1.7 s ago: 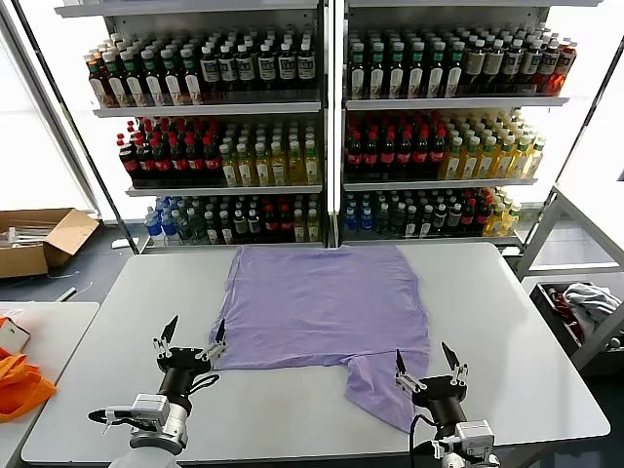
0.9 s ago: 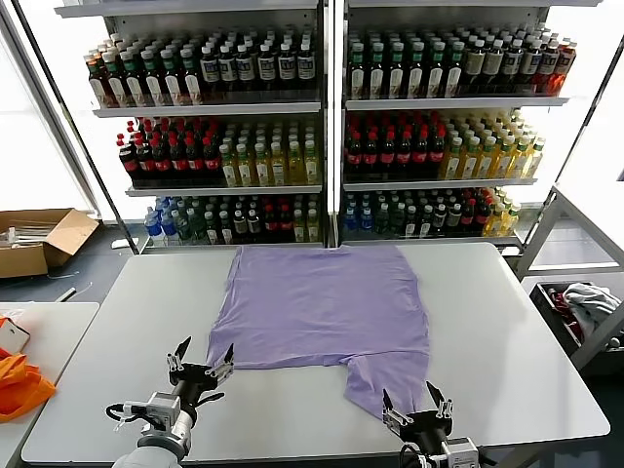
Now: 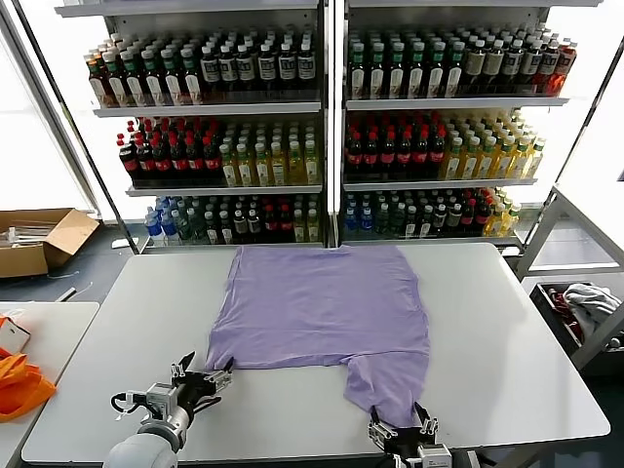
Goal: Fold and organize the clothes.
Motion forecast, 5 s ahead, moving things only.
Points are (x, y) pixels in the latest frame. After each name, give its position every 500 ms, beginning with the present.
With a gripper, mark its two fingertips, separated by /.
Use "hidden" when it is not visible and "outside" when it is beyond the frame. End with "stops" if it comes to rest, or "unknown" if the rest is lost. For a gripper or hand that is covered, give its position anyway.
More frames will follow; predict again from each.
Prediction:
purple T-shirt: (328, 315) (328, 315) (329, 315) (327, 308) (327, 295) (326, 288) (322, 286) stops
robot's left gripper: (198, 353)/(235, 357) (219, 361)/(238, 364) (233, 362)/(235, 362) (230, 334)/(232, 335) (233, 303)/(235, 303) (246, 290)/(248, 290) (239, 283)/(242, 283) (225, 285)/(247, 288) (214, 296)/(248, 300) (207, 301)/(241, 305) (211, 308)/(237, 311)
robot's right gripper: (414, 412)/(372, 415) (405, 423)/(383, 424) (400, 409)/(396, 409) (418, 361)/(415, 361) (432, 310)/(428, 310) (414, 288)/(411, 288) (398, 282)/(392, 282) (413, 287)/(387, 286) (445, 314)/(409, 310) (453, 326)/(417, 321) (444, 335)/(414, 332)

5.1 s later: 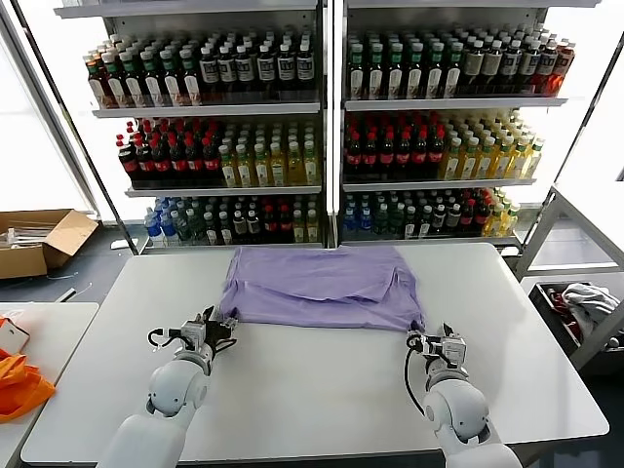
purple T-shirt: (321, 287) (323, 291) (326, 299) (330, 317) (333, 345) (333, 359) stops
robot's left gripper: (216, 310)/(237, 313) (232, 324)/(234, 325) (232, 332)/(234, 332) (229, 340)/(232, 341) (229, 386)/(232, 386) (221, 406)/(225, 407) (217, 373)/(244, 378) (202, 316)/(244, 326) (218, 287)/(256, 298) (221, 286)/(255, 295) (207, 296)/(240, 303)
robot's right gripper: (440, 336)/(414, 334) (422, 342)/(417, 341) (426, 339)/(423, 339) (439, 349)/(436, 349) (449, 393)/(446, 393) (457, 404)/(451, 403) (486, 376)/(452, 372) (509, 319)/(464, 312) (466, 283)/(427, 285) (417, 268)/(384, 275) (400, 259)/(370, 265)

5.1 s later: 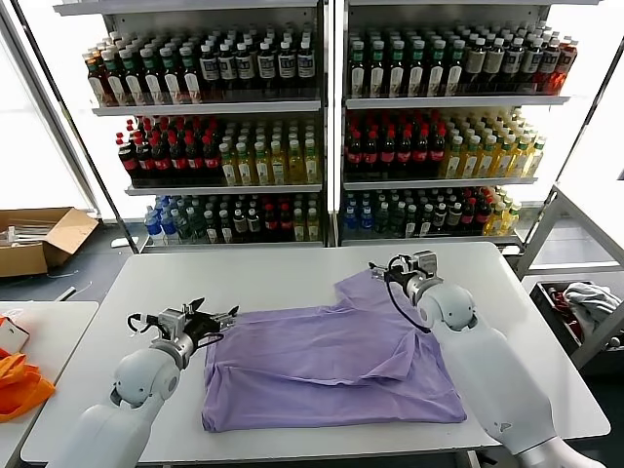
purple T-shirt: (333, 363) (333, 363) (333, 363) (333, 361) (333, 359) (332, 357) (334, 369) (334, 379) (337, 383) stops
robot's left gripper: (206, 299)/(239, 306) (199, 308)/(232, 314) (206, 315)/(231, 319) (229, 322)/(235, 323) (232, 311)/(234, 311) (226, 306)/(228, 306) (234, 331)/(236, 332) (233, 346)/(234, 347) (228, 351)/(241, 356) (212, 339)/(249, 350) (210, 351)/(249, 353)
robot's right gripper: (400, 262)/(369, 268) (396, 271)/(366, 276) (390, 283)/(368, 287) (388, 294)/(383, 295) (389, 284)/(387, 284) (401, 269)/(399, 269) (426, 312)/(424, 312) (432, 352)/(429, 352) (434, 368)/(428, 368) (486, 340)/(452, 338) (507, 331)/(462, 326)

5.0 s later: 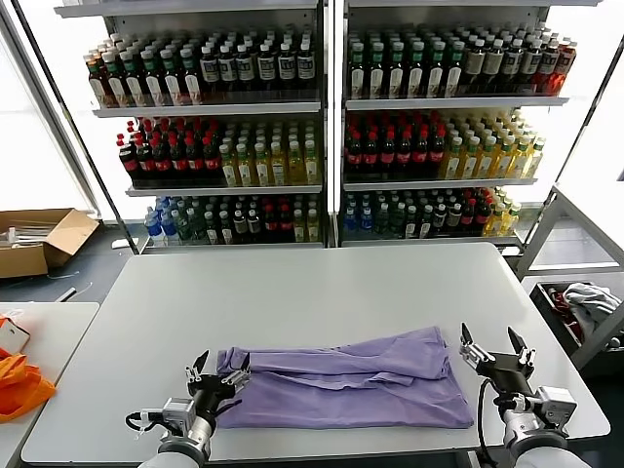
purple T-shirt: (340, 383) (340, 383) (335, 382) (266, 373) (232, 368) (212, 364) (197, 361) (200, 362) stops
robot's left gripper: (210, 351)/(249, 353) (210, 369)/(246, 368) (220, 369)/(233, 369) (168, 344)/(171, 344) (52, 296)/(56, 297) (137, 313)/(140, 314) (207, 326)/(210, 327) (230, 330)/(232, 331) (239, 335)/(250, 337) (241, 323)/(272, 321) (157, 324)/(197, 321)
robot's right gripper: (507, 331)/(462, 326) (506, 327)/(461, 322) (509, 319)/(465, 313) (509, 309)/(465, 302) (505, 307)/(462, 300) (511, 315)/(466, 308) (498, 313)/(453, 308) (498, 315)/(453, 311) (495, 318)/(451, 314) (495, 320)/(451, 316) (483, 322)/(440, 318)

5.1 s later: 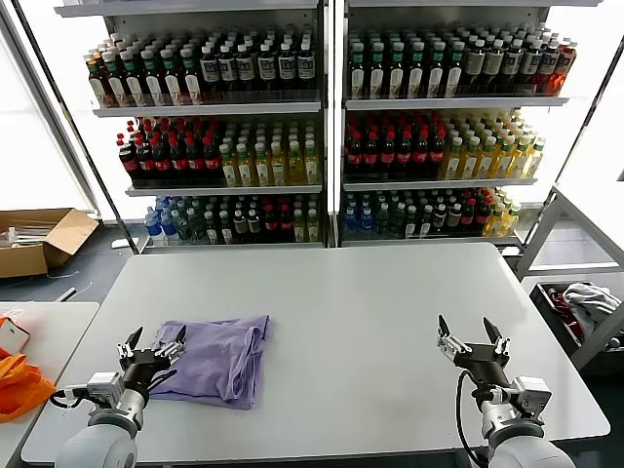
purple T-shirt: (203, 362) (203, 362) (203, 362) (203, 362) (205, 361) (190, 355) (109, 329) (146, 315) (232, 336) (287, 335) (300, 339)
robot's left gripper: (146, 326)/(187, 324) (129, 340)/(169, 338) (137, 348)/(176, 344) (142, 351)/(178, 344) (160, 355)/(179, 350) (154, 343)/(157, 342) (66, 296)/(70, 296) (124, 285)/(127, 285) (269, 314)/(272, 314) (325, 310)/(336, 313) (305, 286)/(336, 289)
robot's right gripper: (482, 322)/(439, 319) (477, 324)/(434, 321) (475, 323)/(432, 321) (476, 324)/(432, 322) (478, 323)/(434, 321) (477, 322)/(434, 320) (475, 321)/(433, 318) (485, 327)/(442, 324) (493, 341)/(448, 337) (487, 343)/(443, 339) (460, 347)/(419, 343)

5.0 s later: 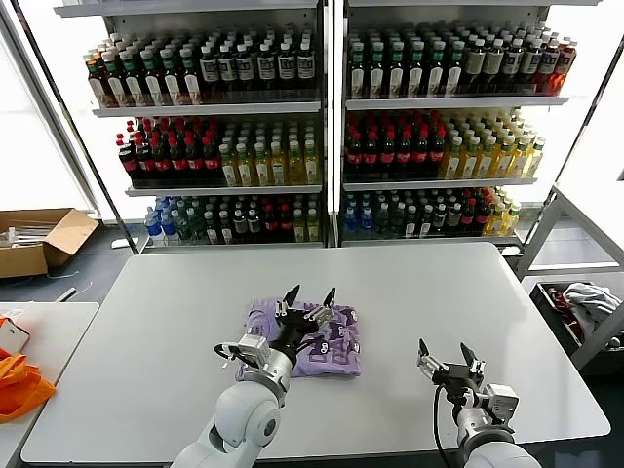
purple T-shirt: (300, 339) (300, 339) (306, 340) (316, 340) (336, 341) (341, 341) (342, 341) (341, 343) (341, 349) stops
robot's left gripper: (305, 286)/(336, 289) (246, 287)/(284, 288) (217, 302)/(257, 301) (215, 309)/(255, 308) (218, 315)/(258, 313) (221, 319)/(262, 317) (226, 321)/(266, 319) (230, 323)/(269, 322) stops
robot's right gripper: (460, 347)/(419, 343) (384, 353)/(352, 351) (355, 367)/(344, 365) (372, 361)/(370, 361) (410, 348)/(390, 346) (415, 341)/(378, 341) (405, 351)/(370, 349) (395, 359)/(370, 358) (389, 363)/(382, 363) (401, 344)/(372, 346) (404, 352)/(367, 352)

